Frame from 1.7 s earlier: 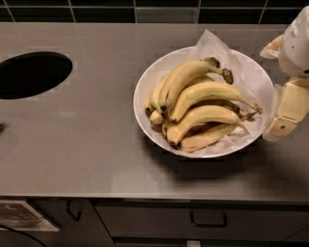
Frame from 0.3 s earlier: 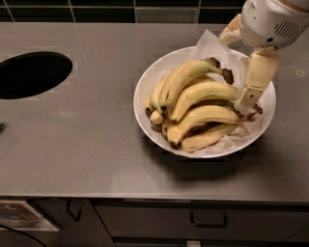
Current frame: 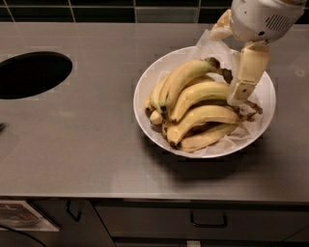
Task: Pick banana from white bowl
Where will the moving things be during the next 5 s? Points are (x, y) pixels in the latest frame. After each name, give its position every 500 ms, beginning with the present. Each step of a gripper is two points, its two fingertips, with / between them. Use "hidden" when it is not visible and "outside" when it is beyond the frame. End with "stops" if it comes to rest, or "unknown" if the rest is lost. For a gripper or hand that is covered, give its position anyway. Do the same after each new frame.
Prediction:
robot gripper: (211, 37)/(233, 102) (196, 32)/(223, 93) (186, 32)/(212, 87) (179, 33)/(203, 82) (173, 33)/(198, 80) (176, 38)/(200, 83) (181, 47)/(204, 88) (181, 55)/(204, 89) (178, 51)/(199, 86) (175, 48)/(195, 82) (175, 50)/(194, 82)

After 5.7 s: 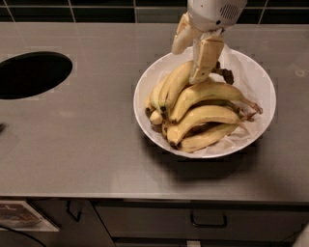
yellow banana with thick dark stem: (188, 78) (188, 78) (188, 79) (183, 82) stops
robot gripper: (175, 52)/(194, 82) (179, 59)/(195, 85) (182, 66)/(196, 86) (184, 68)/(194, 85) stops

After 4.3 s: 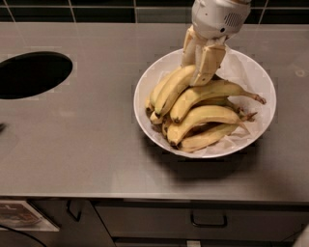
yellow banana with thick dark stem: (182, 83) (182, 83) (182, 83) (182, 83) (182, 83) (182, 83) (182, 84) (181, 84) (180, 84) (177, 84) (175, 84)
robot gripper: (184, 69)/(194, 85) (184, 69)/(194, 85) (182, 65)/(194, 85) (178, 50)/(205, 90) (175, 36)/(212, 92) (171, 36)/(203, 87) (168, 46)/(192, 86) (165, 53)/(186, 88) (164, 59)/(183, 90) (166, 69)/(180, 89) (168, 73)/(176, 87)

